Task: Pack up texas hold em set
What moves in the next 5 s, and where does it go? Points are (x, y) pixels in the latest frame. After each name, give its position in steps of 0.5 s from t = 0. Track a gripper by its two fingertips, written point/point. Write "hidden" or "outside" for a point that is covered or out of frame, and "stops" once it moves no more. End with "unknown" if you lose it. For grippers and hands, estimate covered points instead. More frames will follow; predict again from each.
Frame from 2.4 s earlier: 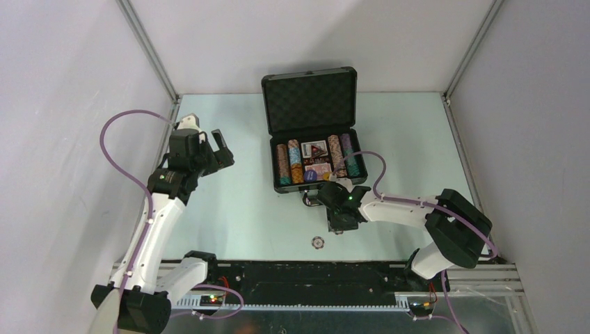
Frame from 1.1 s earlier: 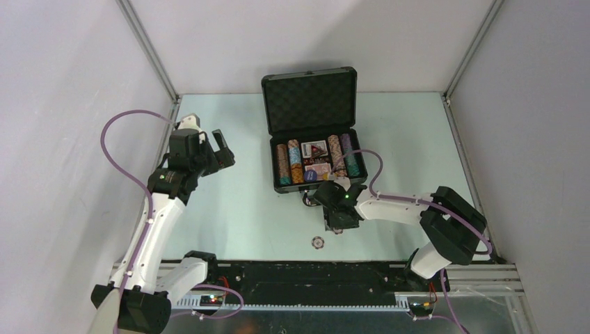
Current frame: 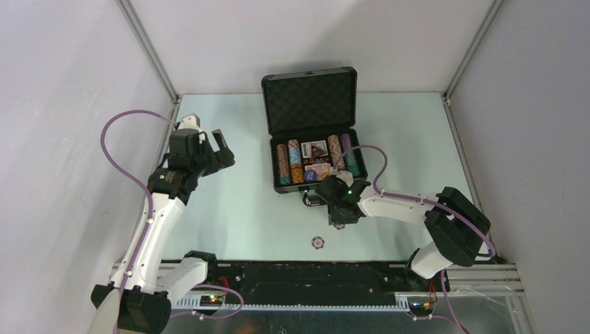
white patterned poker chip: (339, 223) (349, 214) (357, 211) (357, 211) (357, 211) hidden hidden hidden hidden hidden hidden
robot's right gripper: (335, 222)/(345, 221) (348, 206)/(359, 207) (354, 203)/(365, 204) (353, 205)/(365, 206) (351, 204)/(367, 205) (323, 231)/(346, 227) (311, 246)/(332, 241) (309, 248)/(325, 243) (311, 246)/(325, 242) stops

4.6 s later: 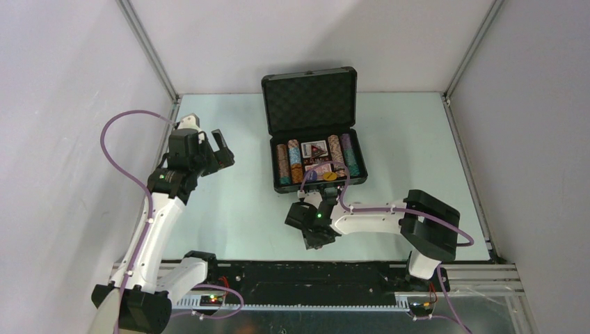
white patterned poker chip: (318, 243) (319, 240) (326, 229) (326, 229) (326, 229) (326, 229) (327, 228) (333, 221) (349, 212) (361, 208) (361, 208)
robot's right gripper: (312, 244)/(323, 242) (314, 240)/(324, 238) (328, 221)/(337, 220) (326, 218)/(345, 215) (321, 226)/(334, 223) (320, 229)/(331, 227) (321, 228)/(331, 227) (328, 219)/(338, 218) (352, 208)/(362, 208) (358, 205)/(368, 205) (355, 205)/(369, 206)

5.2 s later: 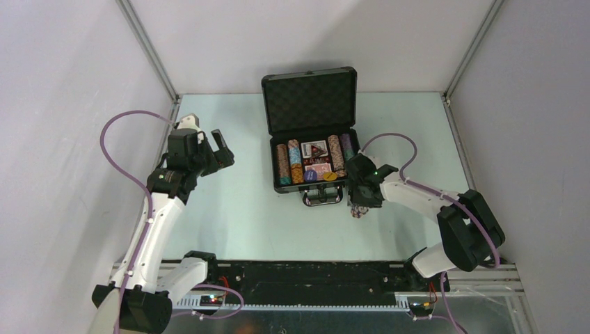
robot's left gripper: (205, 163)/(230, 154) (205, 163)/(230, 154) (206, 163)/(231, 154) (206, 163)/(231, 154) (205, 163)/(230, 154) (205, 163)/(230, 154) (205, 163)/(230, 154) (242, 165)/(266, 164) (273, 181)/(294, 184) (265, 173)/(287, 176) (263, 174)/(286, 177)
robot's right gripper: (354, 204)/(369, 205) (373, 196)/(381, 198) (380, 207)/(380, 207) (372, 207)/(372, 207) (368, 206)/(368, 206) (367, 206)/(367, 206) (371, 195)/(371, 195) (363, 195)/(363, 195) (359, 196)/(359, 196) (358, 200)/(358, 200) (359, 202)/(359, 202)

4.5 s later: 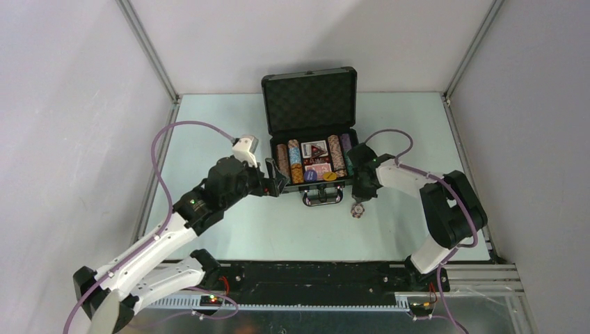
robot's left gripper: (265, 173)/(287, 177) (263, 174)/(286, 177) (262, 174)/(285, 177) (256, 171)/(280, 174) (242, 165)/(269, 169) stops
robot's right gripper: (358, 200)/(358, 200) (359, 202)/(359, 202) (360, 200)/(360, 200) (348, 185)/(373, 188) (349, 206)/(372, 208) (348, 210)/(368, 212) (351, 212)/(367, 213) (351, 212)/(364, 213) (352, 212)/(363, 213) (349, 212)/(368, 213) (351, 212)/(362, 212)

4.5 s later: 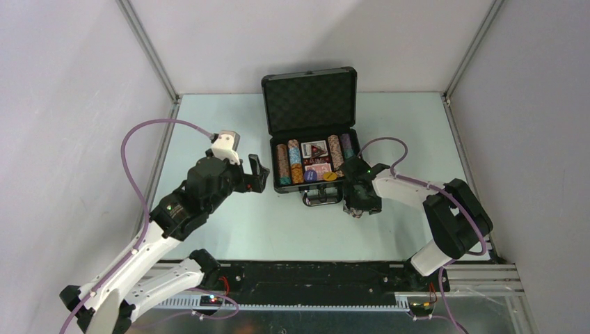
white patterned poker chip: (358, 210) (358, 210) (358, 210) (359, 210) (360, 210) (357, 208) (351, 207) (339, 206) (332, 209) (324, 211) hidden
robot's left gripper: (240, 165)/(267, 169) (240, 165)/(267, 169) (240, 165)/(267, 169) (240, 165)/(267, 169) (242, 167)/(269, 168) (245, 173)/(269, 170) (259, 178)/(279, 174) (270, 185)/(286, 180) (281, 188)/(292, 183) (291, 191)/(297, 187) (297, 192)/(301, 189)
robot's right gripper: (349, 212)/(369, 213) (351, 212)/(362, 212) (351, 212)/(362, 212) (353, 213)/(364, 213) (355, 210)/(366, 210) (354, 209)/(365, 209) (344, 207)/(355, 205) (335, 208)/(346, 204) (325, 213)/(335, 207) (318, 215)/(327, 207) (318, 213)/(327, 204)

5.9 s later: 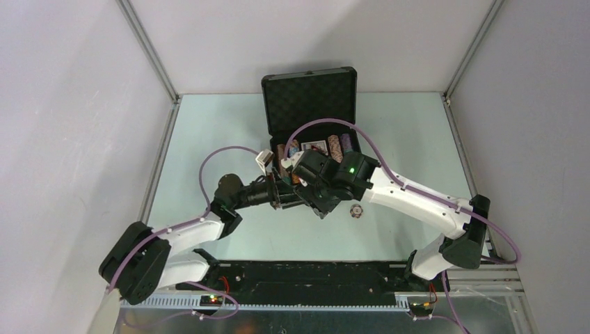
white patterned poker chip: hidden hidden hidden hidden hidden hidden hidden (320, 210) (323, 201) (322, 198) (321, 195)
robot's left gripper: (309, 199)/(310, 196) (315, 205)/(315, 201) (317, 207)/(316, 204) (318, 207)/(317, 205) (319, 207)/(319, 206) (319, 207)/(319, 206) (319, 207)/(319, 206) (320, 208)/(320, 208) (321, 199)/(321, 199) (321, 193)/(321, 193) (320, 193)/(320, 193)
robot's right gripper: (318, 211)/(327, 202) (319, 214)/(327, 204) (319, 216)/(326, 205) (320, 215)/(326, 204) (318, 213)/(325, 202) (318, 212)/(325, 201) (318, 212)/(325, 201) (309, 214)/(325, 191) (335, 189)/(349, 185) (331, 193)/(337, 192) (326, 193)/(329, 192)

